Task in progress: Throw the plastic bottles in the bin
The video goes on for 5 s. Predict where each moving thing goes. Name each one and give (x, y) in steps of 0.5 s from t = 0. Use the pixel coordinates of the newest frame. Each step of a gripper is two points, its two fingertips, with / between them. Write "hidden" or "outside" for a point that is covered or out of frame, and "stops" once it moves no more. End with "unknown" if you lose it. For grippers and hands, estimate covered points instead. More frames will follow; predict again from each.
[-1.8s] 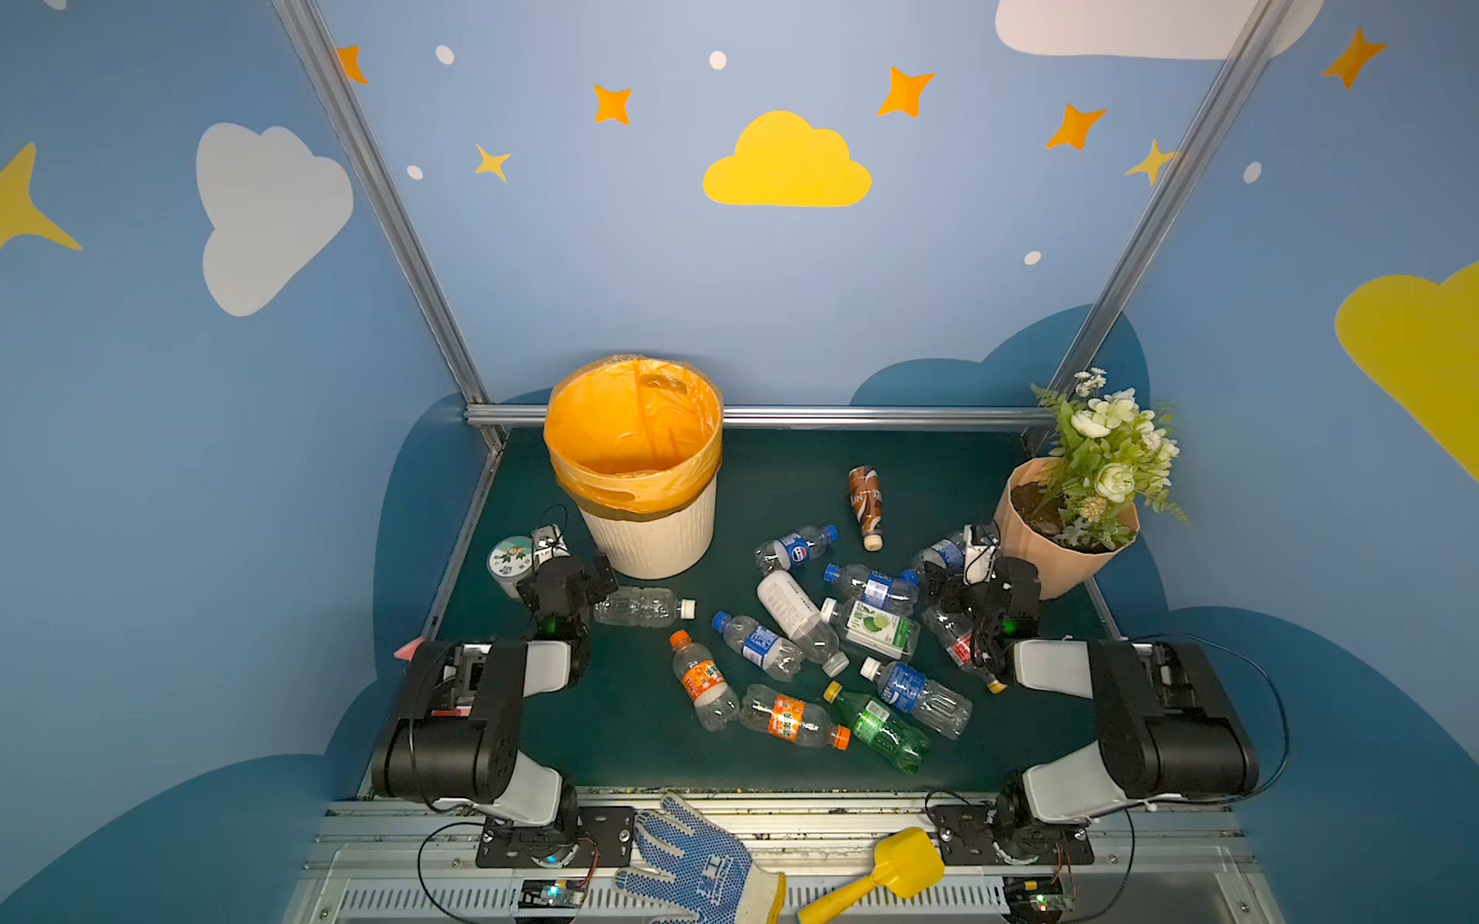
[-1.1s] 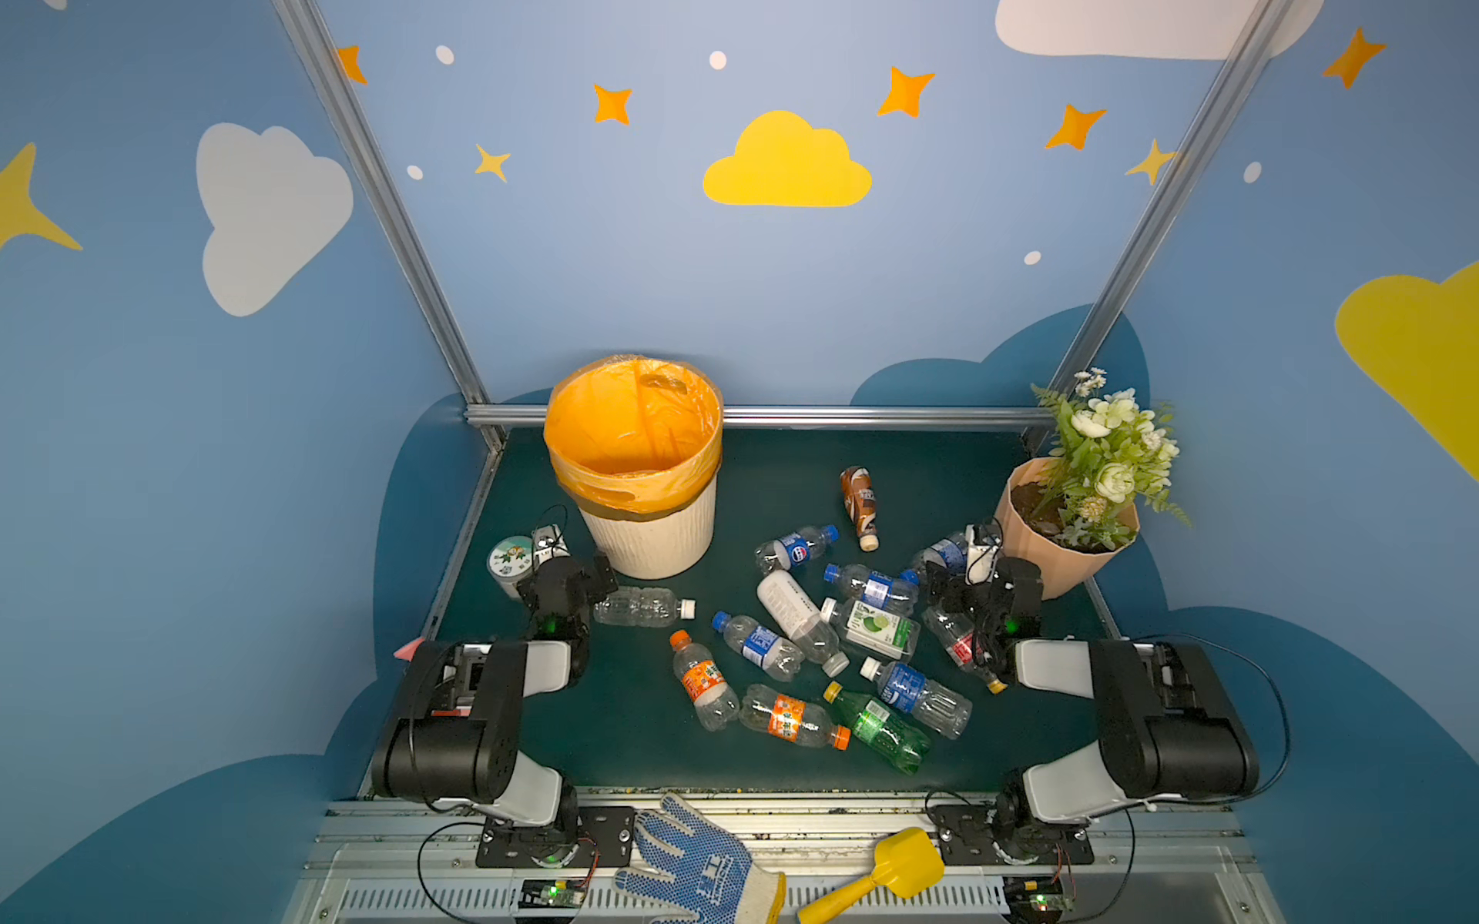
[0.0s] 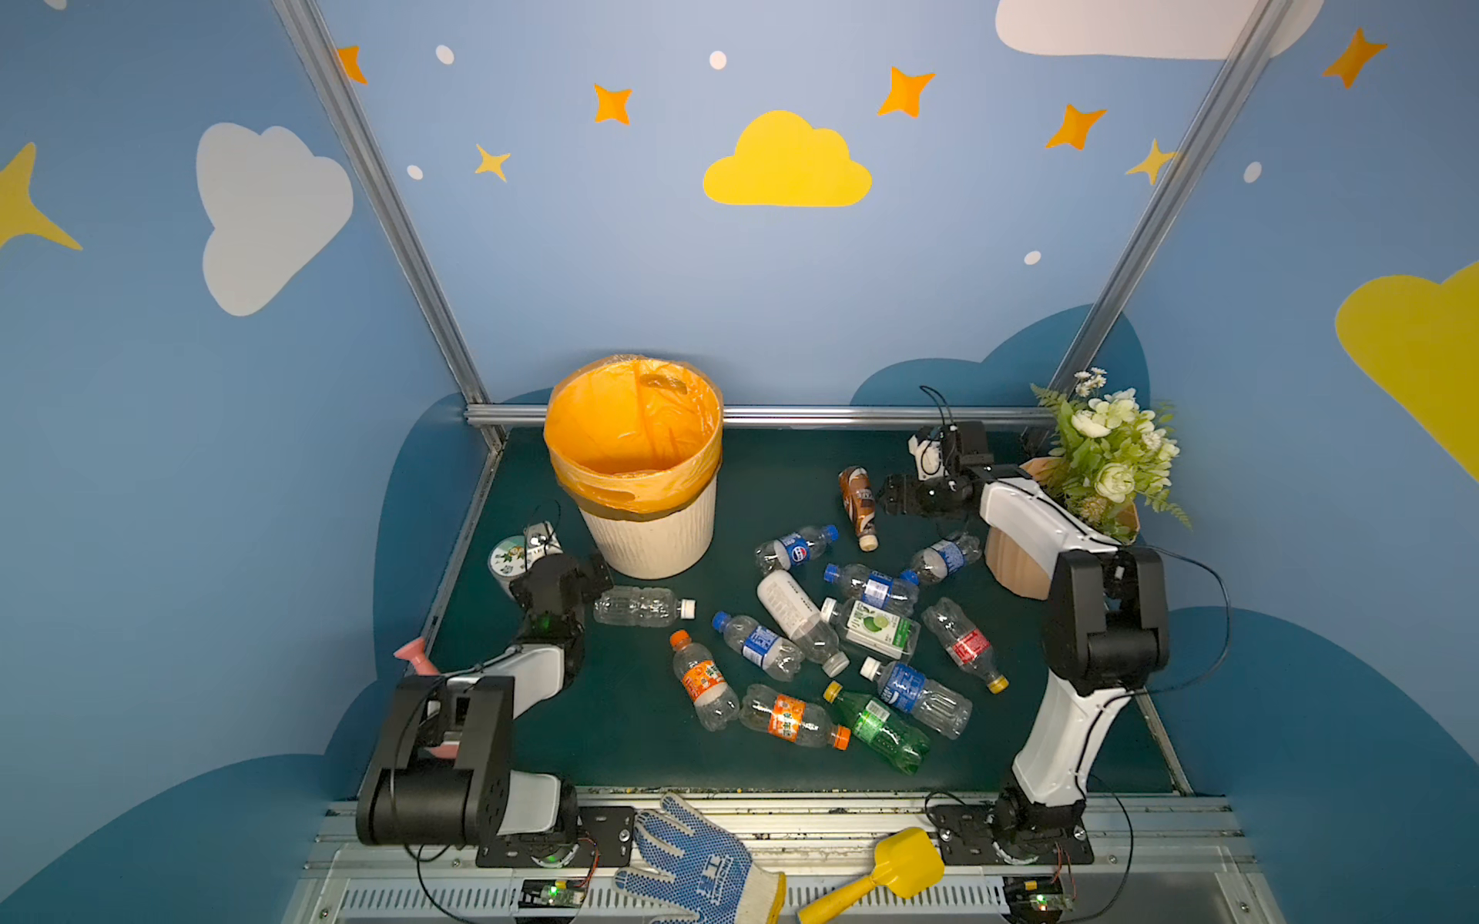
brown drink bottle: (860, 506) (861, 506) (864, 506) (893, 426) (844, 363) (744, 340) hidden hidden hidden hidden hidden
left gripper: (562, 559)/(601, 559) (547, 548)/(581, 572) (545, 552)/(580, 584) (541, 556)/(574, 586) (539, 559)/(574, 587) (541, 556)/(579, 585) (568, 564)/(605, 594) (635, 592)/(667, 622) (700, 621)/(727, 652) stops
right gripper: (880, 508)/(883, 483) (859, 505)/(868, 483) (850, 501)/(873, 490) (881, 432)/(887, 412) (833, 376)/(827, 351) (740, 377)/(726, 351) (776, 443)/(758, 411) (843, 516)/(838, 485) (905, 579)/(914, 550) (916, 559)/(935, 553) (921, 539)/(947, 555)

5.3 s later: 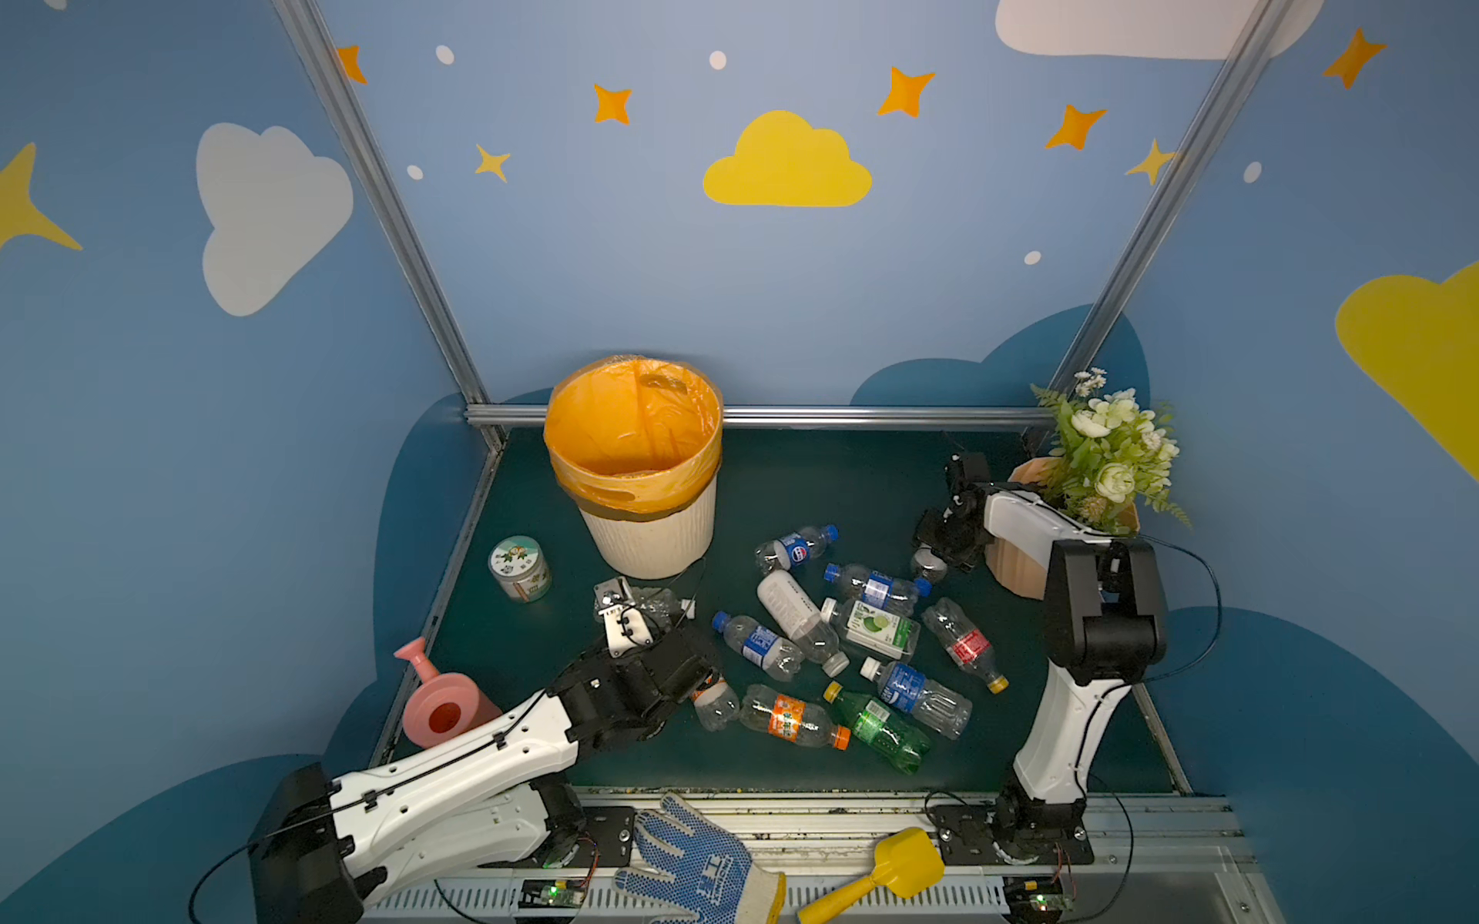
clear bottle with blue cap: (934, 554) (932, 512) (909, 406) hidden hidden hidden hidden hidden hidden hidden hidden
orange-label bottle: (703, 681) (703, 681) (703, 681) (703, 681) (703, 681) (703, 681) (703, 681) (703, 681) (703, 681) (703, 675) (708, 596)
left gripper: (689, 621)/(716, 654) (654, 617)/(684, 649) (605, 605)/(639, 641) (612, 601)/(644, 637) (627, 600)/(656, 633) (658, 609)/(686, 642) (719, 644)/(749, 679) (714, 660)/(747, 683) (693, 684)/(731, 672) (692, 680)/(725, 667) (696, 619)/(739, 614)
right gripper: (917, 534)/(947, 550) (922, 508)/(937, 499) (902, 420)/(897, 393) (895, 430)/(883, 397) (893, 459)/(875, 420) (895, 501)/(878, 459) (905, 565)/(907, 528) stops

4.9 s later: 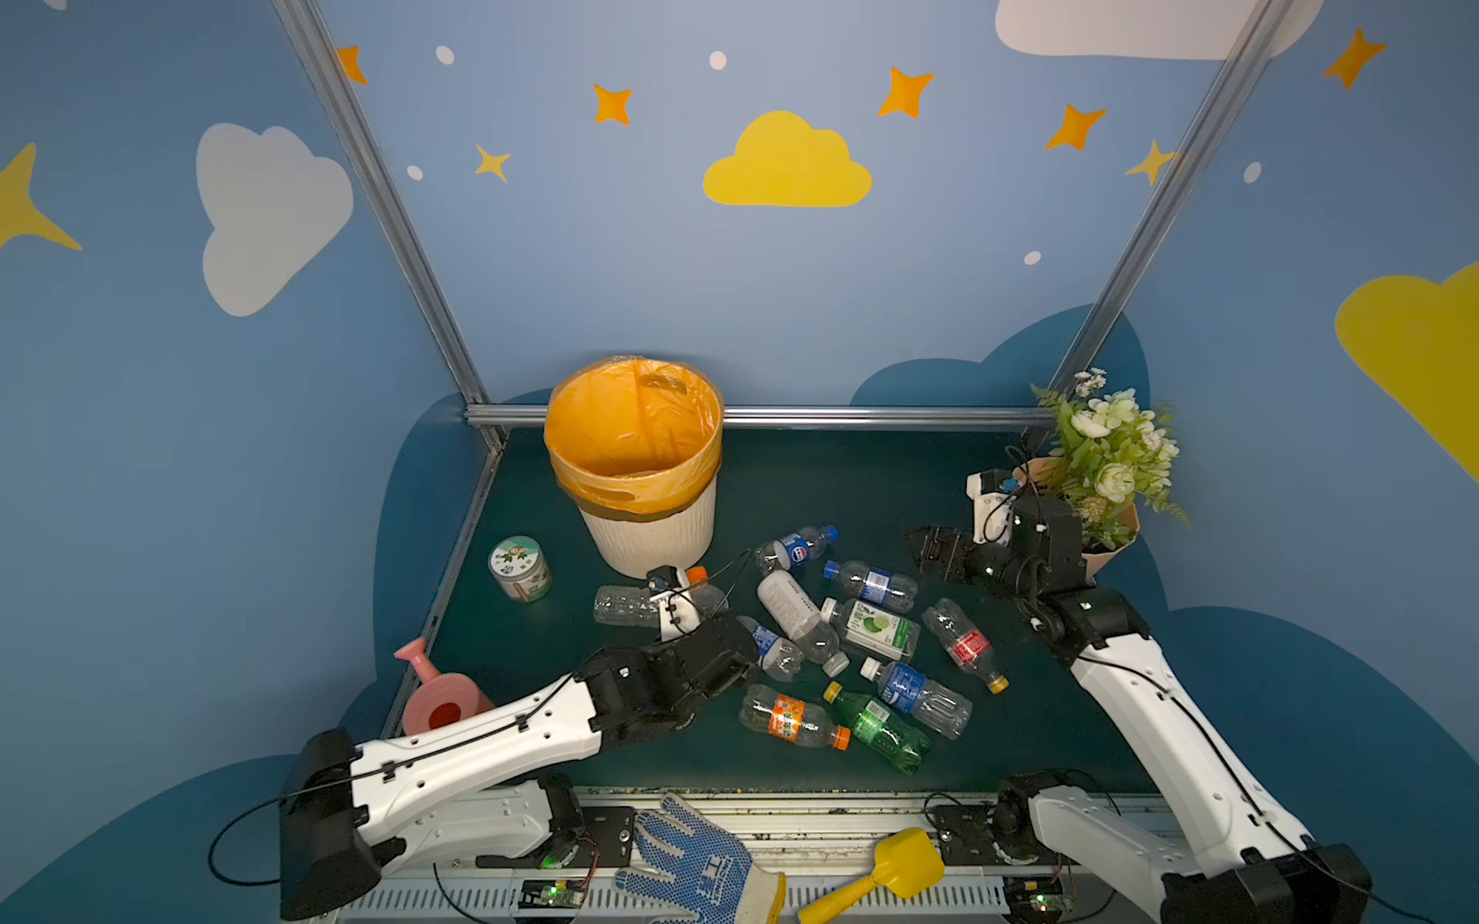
orange-label bottle: (707, 621) (709, 494) (624, 365) hidden hidden hidden hidden hidden hidden hidden hidden
left gripper: (698, 640)/(739, 633) (686, 536)/(739, 536) (606, 365)/(659, 346) (658, 412)/(713, 414) (696, 474)/(765, 464) (751, 552)/(800, 557) (707, 566)/(753, 575) (652, 580)/(689, 601) (636, 590)/(668, 620) (629, 593)/(662, 625) (626, 594)/(658, 626)
right gripper: (913, 566)/(913, 531) (913, 566)/(913, 531) (920, 568)/(910, 534) (927, 572)/(927, 537) (929, 575)/(931, 541) (922, 582)/(924, 547) (880, 591)/(890, 561) (802, 598)/(816, 575) (783, 617)/(811, 599) (779, 619)/(811, 600) (782, 607)/(812, 590)

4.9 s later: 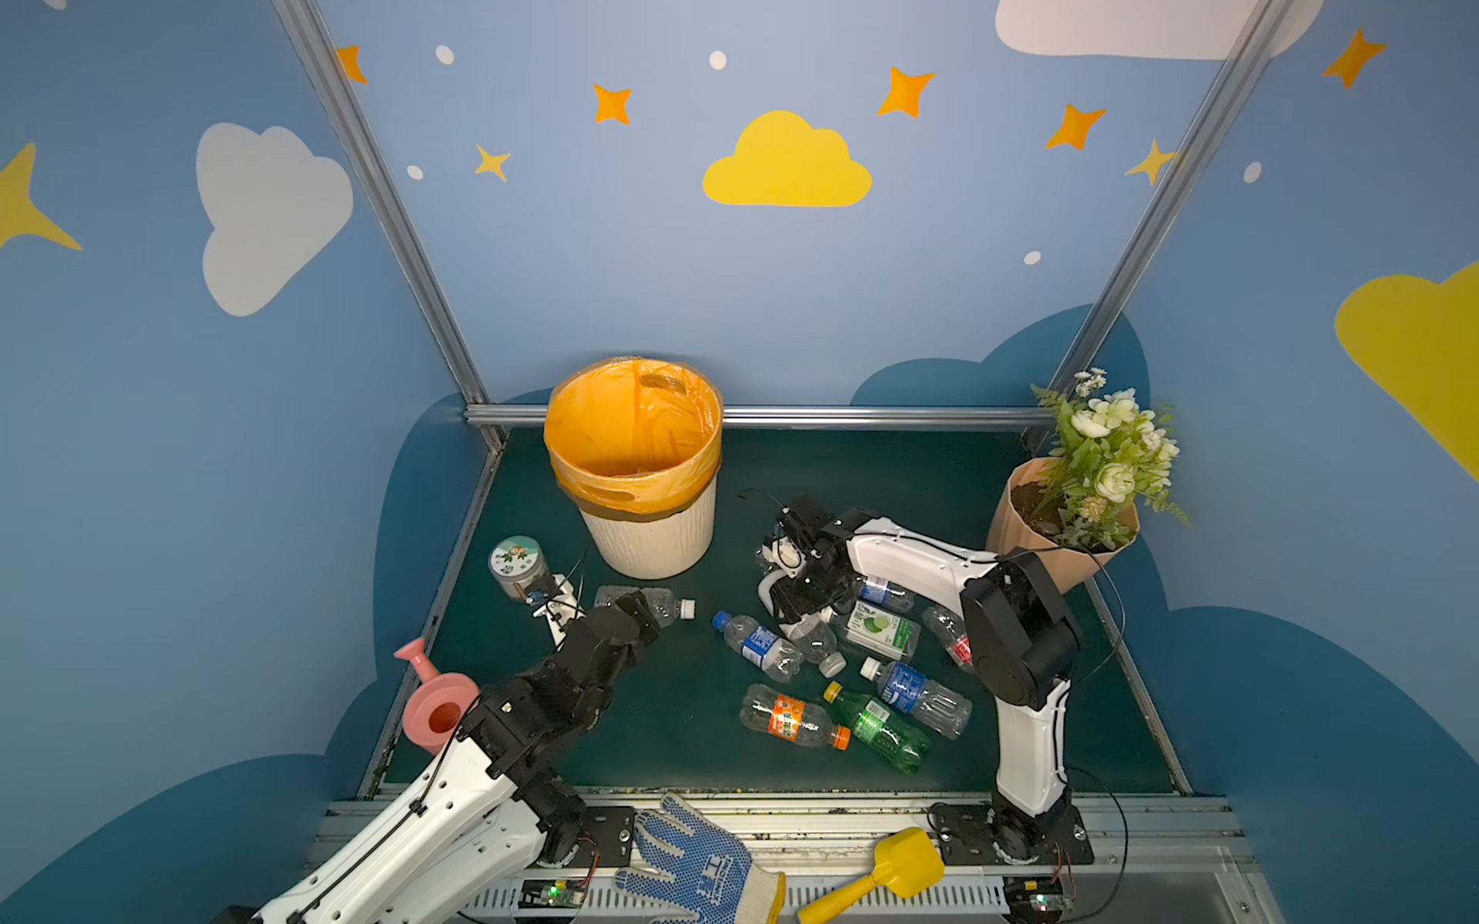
white-label bottle: (802, 621) (804, 571) (834, 474) (732, 384) hidden hidden hidden hidden hidden hidden hidden
left gripper: (626, 594)/(659, 626) (624, 596)/(656, 628) (624, 601)/(656, 633) (626, 599)/(658, 631) (631, 594)/(663, 624) (666, 585)/(700, 612) (743, 582)/(778, 608) (794, 586)/(825, 616) (750, 581)/(787, 601) (716, 581)/(756, 597) (699, 585)/(740, 601)
right gripper: (781, 617)/(811, 601) (783, 568)/(813, 550) (834, 504)/(813, 469) (743, 396)/(716, 356) (780, 377)/(746, 330) (858, 468)/(834, 422) (939, 550)/(930, 509) (949, 588)/(950, 554) (901, 613)/(910, 587) (877, 630)/(883, 605) (869, 636)/(869, 609)

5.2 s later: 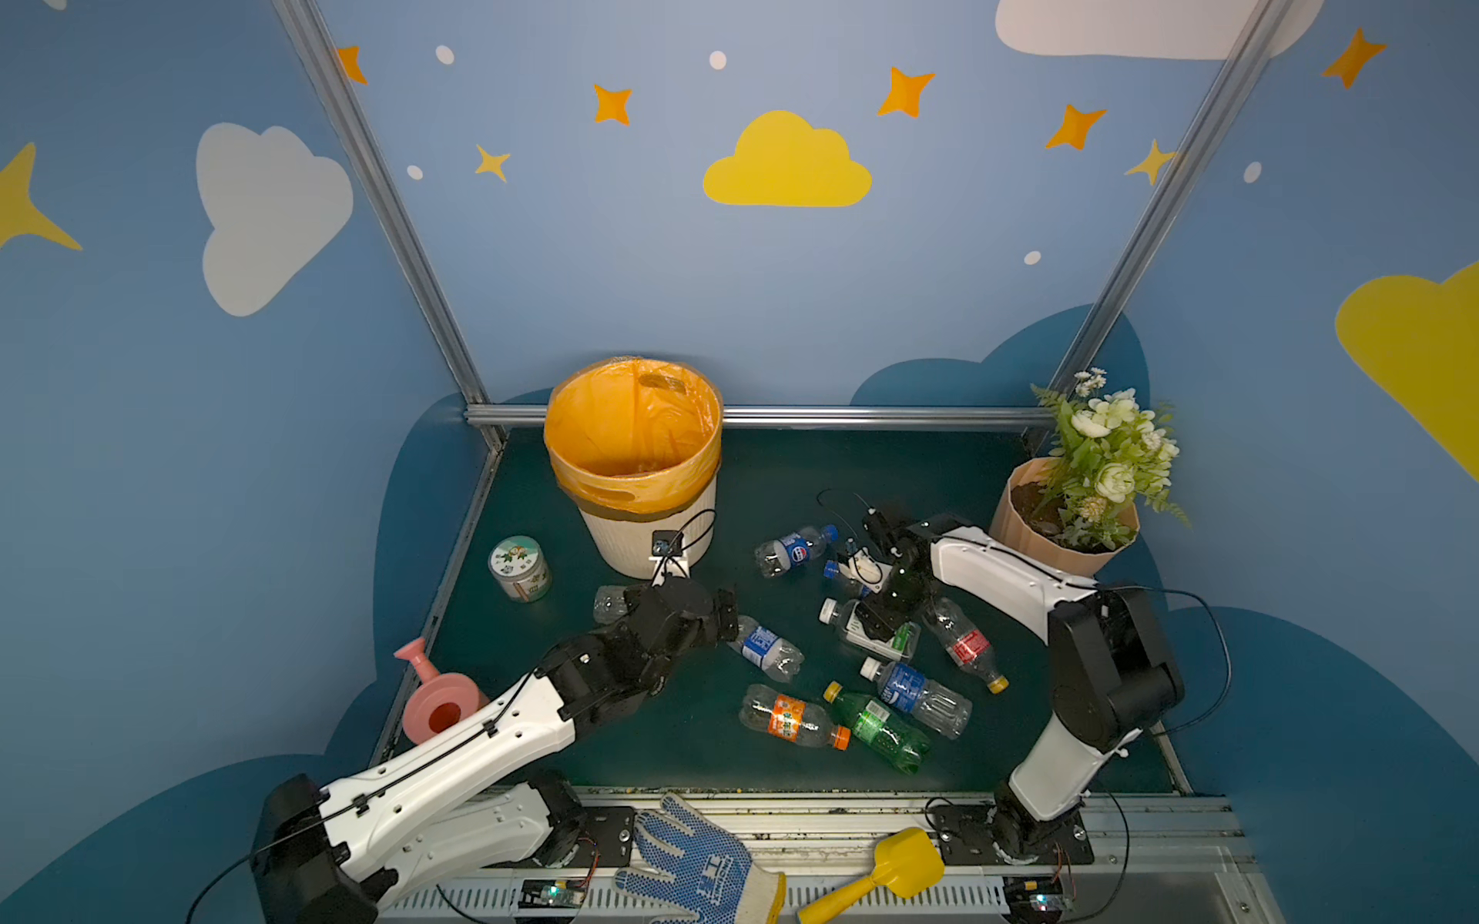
square bottle with lime label: (871, 626) (870, 631) (867, 631) (864, 624) (859, 589) (862, 467) (748, 349) hidden hidden hidden hidden
left gripper: (696, 587)/(737, 603) (687, 590)/(729, 606) (682, 591)/(724, 608) (678, 591)/(720, 608) (665, 590)/(707, 608) (647, 592)/(686, 614) (642, 594)/(679, 617) (650, 594)/(689, 615) (660, 594)/(702, 612) (689, 599)/(728, 620) (705, 602)/(743, 625)
right gripper: (867, 638)/(864, 608) (857, 642)/(859, 611) (852, 640)/(866, 614) (849, 630)/(873, 611) (845, 594)/(870, 575) (864, 496)/(855, 465) (762, 390)/(736, 351) (802, 417)/(772, 368) (889, 477)/(856, 415) (905, 534)/(889, 487) (905, 572)/(901, 538)

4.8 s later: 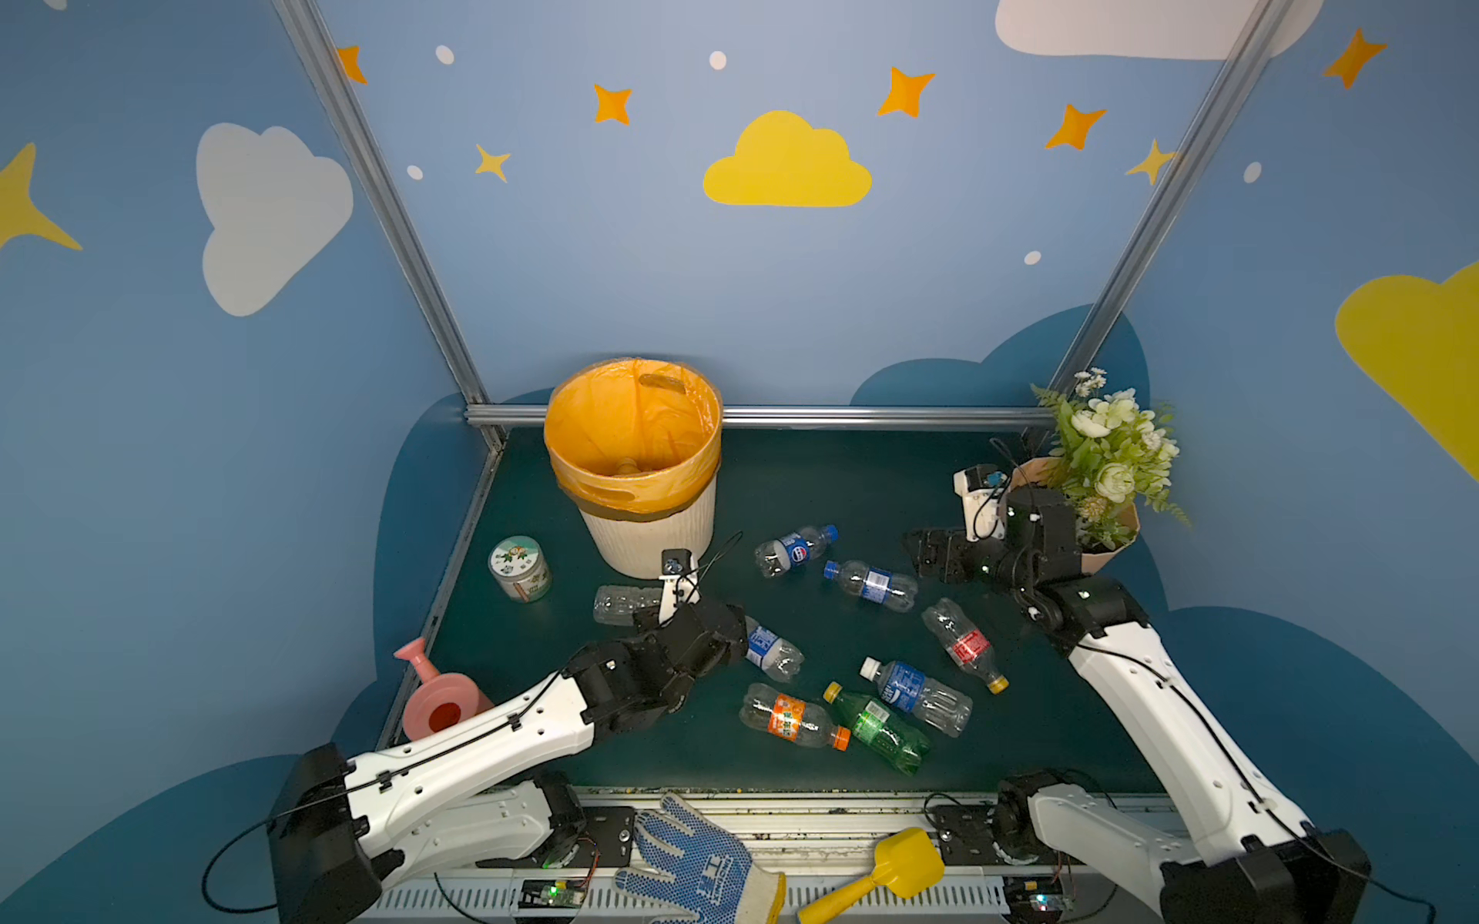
clear bottle with blue cap: (873, 587) (873, 587) (873, 587) (873, 588) (863, 539) (838, 413) (726, 388) (638, 435) (624, 455) stops
left gripper: (709, 603)/(746, 626) (696, 601)/(735, 624) (679, 598)/(719, 619) (671, 598)/(710, 619) (662, 600)/(700, 622) (653, 604)/(689, 628) (648, 607)/(683, 633) (654, 609)/(690, 634) (723, 628)/(753, 655) (829, 657)/(848, 692) (856, 676)/(865, 715)
right gripper: (913, 573)/(908, 536) (890, 571)/(887, 543) (873, 598)/(885, 575) (863, 595)/(881, 574) (852, 553)/(863, 527) (839, 452)/(824, 413) (758, 410)/(728, 373) (818, 417)/(780, 364) (925, 470)/(894, 411) (980, 548)/(968, 504) (991, 564)/(982, 520)

